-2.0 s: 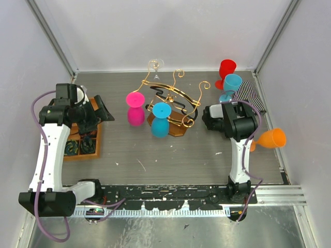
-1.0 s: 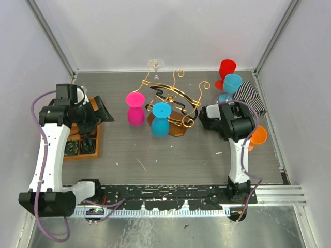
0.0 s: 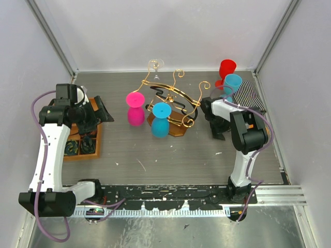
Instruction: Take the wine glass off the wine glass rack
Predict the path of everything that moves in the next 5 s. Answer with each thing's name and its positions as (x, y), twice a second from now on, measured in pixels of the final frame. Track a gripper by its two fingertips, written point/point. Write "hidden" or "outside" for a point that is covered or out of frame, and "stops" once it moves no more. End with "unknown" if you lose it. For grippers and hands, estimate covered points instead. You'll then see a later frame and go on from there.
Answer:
pink plastic wine glass: (136, 109) (136, 109) (136, 109) (136, 109) (136, 109) (136, 108) (136, 108) (136, 108) (136, 107) (132, 107) (127, 105)
robot's left gripper: (96, 128)/(112, 120) (96, 128)/(112, 120) (96, 128)/(112, 120) (100, 124)/(114, 114) (102, 122)/(116, 111) (120, 111)/(131, 102) (123, 104)/(130, 98) (128, 101)/(130, 99) (129, 100)/(129, 100) (127, 97)/(127, 97) (127, 96)/(127, 96)
robot's right gripper: (224, 139)/(240, 134) (216, 140)/(234, 139) (218, 115)/(235, 118) (214, 99)/(222, 102) (173, 108)/(179, 109) (170, 98)/(177, 98) (173, 99)/(181, 100) (174, 101)/(182, 101) stops

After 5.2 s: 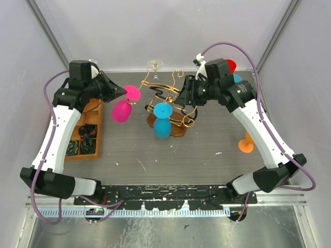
pink plastic wine glass: (125, 104) (139, 109) (117, 104) (86, 77) (79, 73) (77, 76) (80, 80) (88, 81) (97, 79) (100, 79) (100, 80)
robot's left gripper: (125, 92)/(125, 92) (142, 94)/(142, 94) (117, 95)/(117, 95) (94, 56)/(94, 56) (100, 70)/(100, 70) (94, 78)/(94, 78) (97, 83)/(97, 83) (102, 87)/(102, 87) (108, 87)/(112, 91) (110, 84)/(118, 92) (115, 88)/(127, 95)
robot's right gripper: (175, 102)/(183, 103) (176, 102)/(184, 102) (177, 101)/(185, 101) (176, 101)/(184, 102) (172, 103)/(180, 103) (169, 104)/(175, 104) (167, 107)/(173, 107) (167, 107)/(172, 107) (169, 105)/(175, 105) stops

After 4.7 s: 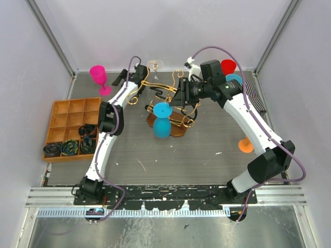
blue plastic wine glass: (162, 120) (162, 120) (162, 120) (162, 120) (160, 119) (156, 116) (162, 119) stops
robot's left gripper: (113, 85)/(123, 93) (116, 91)/(129, 97) (124, 93)/(138, 94) (104, 60)/(122, 59) (98, 96)/(114, 92) (100, 108)/(116, 105) (101, 110)/(116, 106) (100, 111)/(115, 106) (100, 111)/(115, 106) stops
robot's right gripper: (170, 104)/(175, 104) (170, 103)/(176, 104) (171, 102)/(177, 103) (172, 95)/(179, 95) (168, 112)/(175, 113) (167, 114)/(169, 114) (166, 112)/(166, 112) (163, 110)/(163, 110) (164, 106)/(164, 106) (165, 104)/(171, 106) (161, 111)/(161, 111)

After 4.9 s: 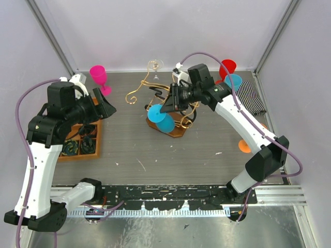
blue plastic wine glass: (161, 119) (162, 114) (156, 114) (158, 117) (154, 116) (161, 115) (164, 130) (167, 149) (174, 142) (160, 141) (154, 136)
robot's left gripper: (100, 113)/(115, 109) (100, 115)/(115, 110) (101, 115)/(115, 110) (101, 115)/(115, 111) (101, 117)/(116, 112) (101, 117)/(116, 112) (101, 118)/(116, 114) (100, 118)/(115, 114) (91, 122)/(107, 116) (85, 121)/(102, 115) (84, 122)/(101, 116)
robot's right gripper: (161, 111)/(162, 111) (162, 105)/(162, 105) (158, 103)/(158, 103) (159, 107)/(159, 107) (153, 107)/(153, 107) (168, 99)/(168, 100) (165, 117)/(165, 117) (161, 161)/(161, 161) (158, 158)/(158, 157) (147, 158)/(147, 158) (144, 152)/(144, 152)

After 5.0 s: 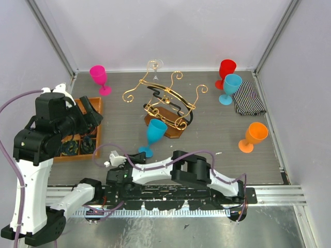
blue plastic wine glass: (154, 136) (148, 136) (144, 136) stops
robot's left gripper: (84, 122)/(101, 116) (83, 123)/(101, 116) (83, 123)/(101, 116) (82, 123)/(100, 117) (79, 120)/(99, 114) (87, 115)/(105, 109) (107, 89)/(122, 83) (113, 82)/(127, 76) (113, 88)/(126, 81) (112, 91)/(126, 84) (111, 91)/(125, 84)
robot's right gripper: (144, 152)/(144, 152) (142, 150)/(143, 149) (138, 153)/(141, 143) (128, 163)/(130, 155) (129, 187)/(129, 187) (138, 123)/(140, 121) (172, 54)/(181, 55) (169, 57)/(174, 61) (164, 57)/(168, 61) (158, 63)/(162, 66) (159, 64)/(159, 64)

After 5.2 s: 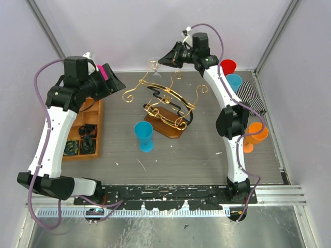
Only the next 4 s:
clear champagne flute: (156, 74) (152, 70) (153, 71) (164, 64) (170, 55) (168, 54) (150, 66) (144, 70) (142, 72)
robot's left gripper: (111, 93)/(124, 86) (109, 93)/(123, 86) (108, 93)/(122, 86) (108, 94)/(122, 87) (103, 85)/(118, 77) (123, 58)/(134, 54) (136, 48)/(142, 45) (141, 53)/(148, 51) (139, 55)/(148, 52)
robot's right gripper: (158, 63)/(158, 63) (156, 57)/(156, 57) (153, 68)/(153, 68) (173, 50)/(174, 50) (161, 75)/(161, 75) (161, 79)/(161, 79) (147, 94)/(147, 94) (144, 96)/(144, 96) (141, 99)/(141, 99)

